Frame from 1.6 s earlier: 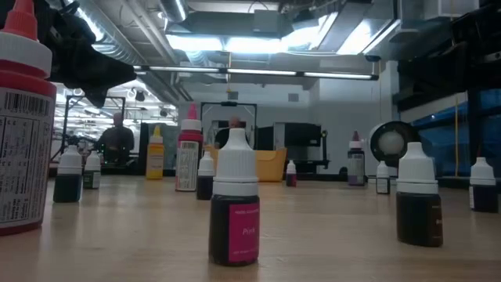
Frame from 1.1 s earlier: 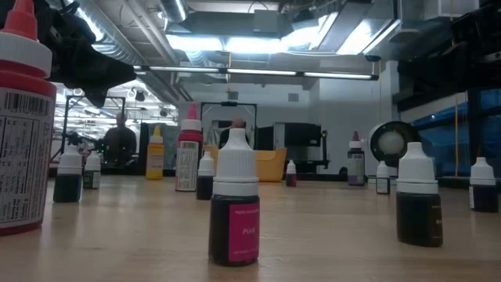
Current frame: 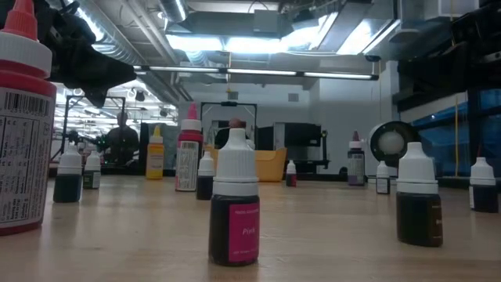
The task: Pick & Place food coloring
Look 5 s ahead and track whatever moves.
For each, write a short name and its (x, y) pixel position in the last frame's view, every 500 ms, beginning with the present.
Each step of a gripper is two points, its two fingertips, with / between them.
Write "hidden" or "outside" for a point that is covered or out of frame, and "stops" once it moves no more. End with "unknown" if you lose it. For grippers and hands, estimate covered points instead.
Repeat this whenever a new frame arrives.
robot's left gripper: (137, 77)/(134, 72) (136, 77)/(134, 72) (136, 77)/(134, 72) (140, 76)/(138, 72) (140, 65)/(141, 61) (134, 33)/(136, 30) outside (134, 35)/(137, 33) (148, 87)/(153, 79) (153, 103)/(159, 95) (173, 98)/(176, 89)
robot's right gripper: (400, 71)/(397, 72) (400, 71)/(397, 72) (400, 71)/(397, 72) (399, 71)/(397, 72) (398, 54)/(396, 55) (394, 40)/(392, 42) (379, 2)/(378, 5) outside/(366, 1) (366, 1)/(366, 3) (367, 8)/(367, 10) (368, 12)/(368, 15)

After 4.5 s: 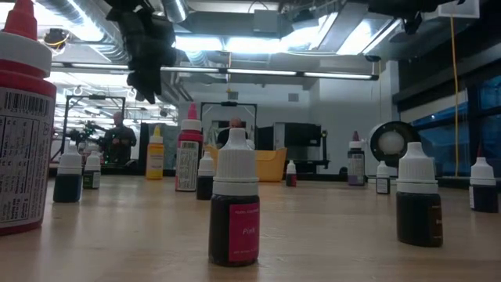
small dark food coloring bottle: hidden hidden hidden hidden hidden hidden hidden hidden (218, 65) (223, 68) (231, 74)
robot's left gripper: (153, 103)/(159, 95) (173, 98)/(176, 89) (194, 90)/(194, 80) (195, 118)/(194, 108) (202, 150)/(199, 143) (201, 169)/(198, 164) (200, 176)/(198, 173) (199, 166)/(199, 165) (213, 86)/(213, 83) (221, 56)/(222, 53) (233, 78)/(234, 77)
robot's right gripper: (367, 8)/(367, 10) (368, 12)/(368, 15) (369, 15)/(368, 17) (368, 18)/(368, 20) (367, 18)/(367, 20) (369, 25)/(369, 26) stops

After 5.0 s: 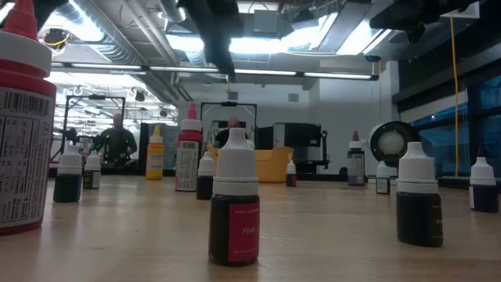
small dark food coloring bottle: (231, 74) (233, 115) hidden hidden hidden hidden hidden hidden hidden hidden hidden
large red food coloring bottle: (16, 129) (16, 129) (16, 129) (16, 129) (16, 129) (14, 129) (7, 128) stops
robot's left gripper: (233, 78)/(234, 77) (233, 116)/(234, 115) (234, 146)/(236, 145) (236, 155)/(237, 154) (234, 162)/(235, 162) (233, 168)/(234, 168) (231, 170)/(233, 170) (234, 147)/(236, 146) (241, 91)/(243, 88) (236, 73)/(235, 67) (229, 116)/(229, 110)

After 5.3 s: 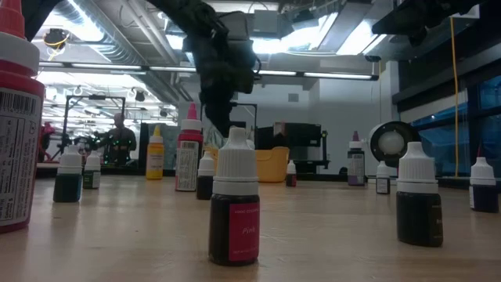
small dark food coloring bottle: hidden hidden hidden hidden hidden (251, 74) (243, 70) (232, 75) (226, 103) hidden hidden
robot's left gripper: (227, 138)/(227, 132) (228, 155)/(230, 152) (232, 172)/(235, 171) (236, 174)/(238, 174) (236, 175)/(237, 175) (251, 110)/(252, 108) (246, 66)/(247, 63) (231, 75)/(232, 73) (228, 105)/(230, 103) (225, 136)/(227, 135) (224, 154)/(226, 153)

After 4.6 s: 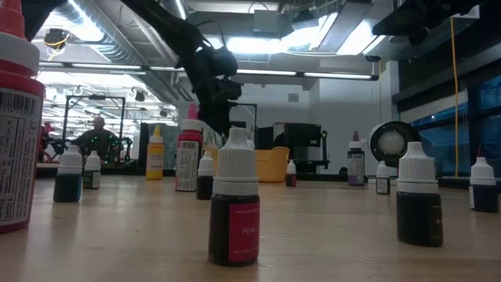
robot's left gripper: (228, 139)/(230, 138) (223, 159)/(225, 158) (223, 167)/(225, 167) (222, 167)/(225, 167) (230, 136)/(234, 135) (218, 72)/(220, 69) (182, 30)/(178, 22) (140, 46)/(134, 35) (110, 99)/(106, 90) (98, 134)/(90, 124) (89, 164)/(77, 159)

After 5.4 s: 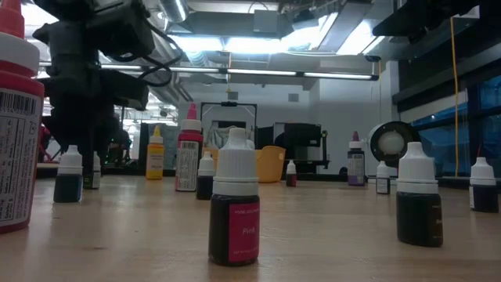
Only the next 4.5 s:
small green food coloring bottle: (92, 171) (92, 167) (136, 92) (162, 59) (182, 73) (203, 96) (224, 118) hidden hidden hidden
robot's left gripper: (96, 178)/(85, 176) (93, 178)/(89, 177) (142, 98)/(139, 95) (169, 64)/(168, 61) (185, 73)/(185, 71) (220, 95)/(221, 94) (226, 128)/(227, 127) (229, 148)/(230, 147) (231, 160)/(232, 160) (234, 165)/(235, 165)
robot's right gripper: (373, 33)/(372, 34) (373, 33)/(372, 34) (373, 33)/(372, 34) (374, 38)/(373, 40) (373, 40)/(373, 42) stops

